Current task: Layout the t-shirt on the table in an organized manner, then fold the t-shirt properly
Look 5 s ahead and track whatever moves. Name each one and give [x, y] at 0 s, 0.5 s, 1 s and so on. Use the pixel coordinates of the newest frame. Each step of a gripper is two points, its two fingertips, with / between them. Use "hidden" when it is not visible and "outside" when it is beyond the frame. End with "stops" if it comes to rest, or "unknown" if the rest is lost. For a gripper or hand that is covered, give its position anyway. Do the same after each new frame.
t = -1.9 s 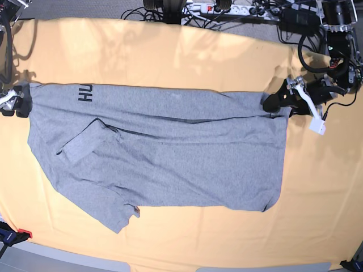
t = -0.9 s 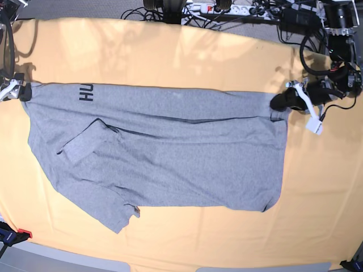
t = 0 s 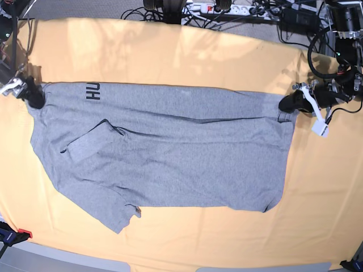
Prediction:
grey t-shirt: [158, 147] [158, 145] [163, 134] [164, 117] [164, 116] [163, 112] [161, 109] [162, 105] stops
robot's left gripper: [284, 106]/[283, 105] [288, 114]/[287, 114] [301, 102]/[301, 101] [303, 82]/[303, 81] [306, 80]/[306, 79] [302, 75]/[302, 75] [301, 70]/[300, 70] [300, 61]/[299, 61] [309, 81]/[300, 73] [340, 148]/[328, 146] [307, 167]/[296, 170]
robot's right gripper: [48, 99]/[40, 96] [42, 91]/[41, 91] [41, 80]/[39, 80] [44, 55]/[42, 56] [40, 56]/[39, 56] [40, 55]/[39, 56] [41, 46]/[39, 47] [41, 43]/[39, 44] [42, 51]/[32, 55] [16, 73]/[5, 79] [16, 73]/[5, 79]

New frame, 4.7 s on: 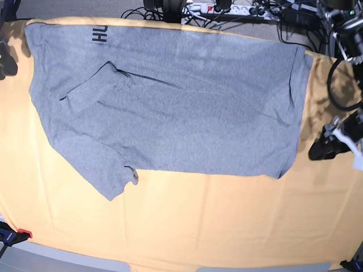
grey t-shirt: [162, 103] [162, 103] [162, 103] [162, 103] [162, 103] [162, 103] [162, 103] [163, 111] [163, 130] [162, 127] [161, 120]
robot's left gripper: [323, 156]/[311, 156] [301, 171]/[289, 174] [272, 169]/[261, 172] [259, 169]/[258, 169] [259, 169]/[258, 169] [259, 168]/[258, 169] [259, 169]/[258, 169] [259, 172]/[258, 172] [267, 205]/[266, 206] [254, 192]/[254, 192] [253, 185]/[253, 185]
robot's right gripper: [16, 74]/[4, 80] [16, 73]/[5, 79] [16, 73]/[5, 79] [19, 98]/[7, 102] [49, 149]/[31, 151] [65, 162]/[53, 157] [75, 155]/[68, 151] [71, 164]/[70, 164] [63, 190]/[62, 190] [66, 185]/[65, 185] [65, 153]/[64, 153]

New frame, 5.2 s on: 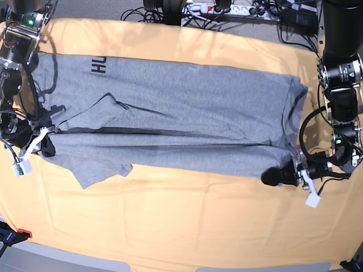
grey t-shirt: [161, 117] [161, 115] [158, 108] [158, 105] [158, 103] [158, 102] [158, 102] [158, 102] [155, 104] [158, 101] [162, 99]
robot's left gripper: [265, 179]/[265, 179] [264, 177]/[264, 177] [260, 152]/[259, 151] [278, 143]/[277, 142] [274, 114]/[273, 114] [279, 119]/[270, 112] [279, 119]/[270, 112] [279, 120]/[270, 113] [279, 122]/[270, 115] [279, 124]/[270, 117] [279, 125]/[270, 118]
robot's right gripper: [56, 157]/[55, 157] [59, 156]/[58, 156] [59, 154]/[58, 154] [59, 152]/[58, 153] [60, 141]/[59, 141] [49, 160]/[32, 165] [76, 166]/[60, 167] [94, 160]/[82, 157] [94, 170]/[93, 170] [101, 154]/[101, 155] [107, 87]/[106, 88]

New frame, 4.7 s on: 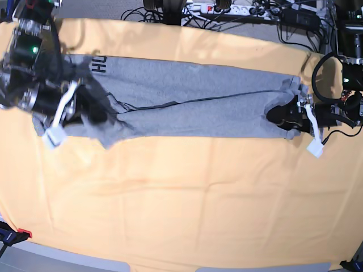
robot's left gripper: [279, 125]/[270, 118] [279, 125]/[270, 118] [290, 132]/[281, 125] [297, 135]/[287, 128] [345, 147]/[336, 144] [335, 131]/[326, 129] [318, 111]/[308, 110] [300, 115]/[290, 115] [293, 111]/[282, 111] [266, 99]/[257, 96] [278, 96]/[276, 95]
robot's right gripper: [106, 123]/[105, 124] [93, 83]/[92, 84] [81, 72]/[80, 73] [65, 77]/[50, 89] [39, 112]/[27, 119] [72, 102]/[71, 102] [77, 96]/[77, 96] [78, 95]/[78, 95] stops

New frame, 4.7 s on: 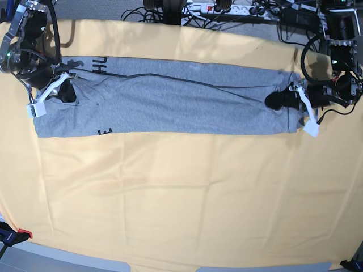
grey t-shirt: [163, 98] [167, 97] [170, 95] [153, 95] [137, 94] [129, 93] stops
robot's left gripper: [268, 93]/[266, 92] [283, 99]/[282, 99] [276, 107]/[275, 107] [231, 112]/[229, 110] [201, 110]/[200, 109] [181, 98]/[180, 97] [178, 109]/[171, 98] [176, 113]/[169, 99] [171, 115]/[164, 97] [164, 108]/[164, 108] [209, 122]/[209, 122]
robot's right gripper: [79, 95]/[79, 95] [82, 97]/[81, 97] [83, 96]/[82, 96] [84, 95]/[83, 95] [84, 95]/[84, 95] [84, 95]/[84, 95] [84, 95]/[84, 96] [84, 95]/[84, 95] [84, 95]/[84, 96] [84, 95]/[84, 96] [78, 117]/[64, 124]

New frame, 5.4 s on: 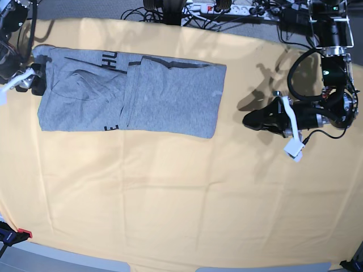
grey t-shirt: [129, 93] [129, 93] [114, 94] [99, 96] [110, 108] [143, 104] [164, 96] [173, 91] stops
robot's left gripper: [246, 122]/[246, 122] [256, 123]/[256, 123] [256, 123]/[256, 123] [256, 123]/[256, 122] [257, 123]/[256, 123] [257, 123]/[256, 123] [257, 123]/[256, 123] [256, 124]/[256, 123] [224, 112]/[224, 112] [175, 73]/[175, 73] [178, 58]/[178, 58]
robot's right gripper: [43, 96]/[28, 95] [67, 88]/[58, 87] [71, 88]/[70, 88] [36, 107]/[33, 108] [86, 115]/[83, 117] [160, 100]/[158, 103] [196, 91]/[181, 124] [169, 79]/[158, 97] [142, 138]/[141, 139] [149, 156]/[149, 157] [135, 159]/[134, 159]

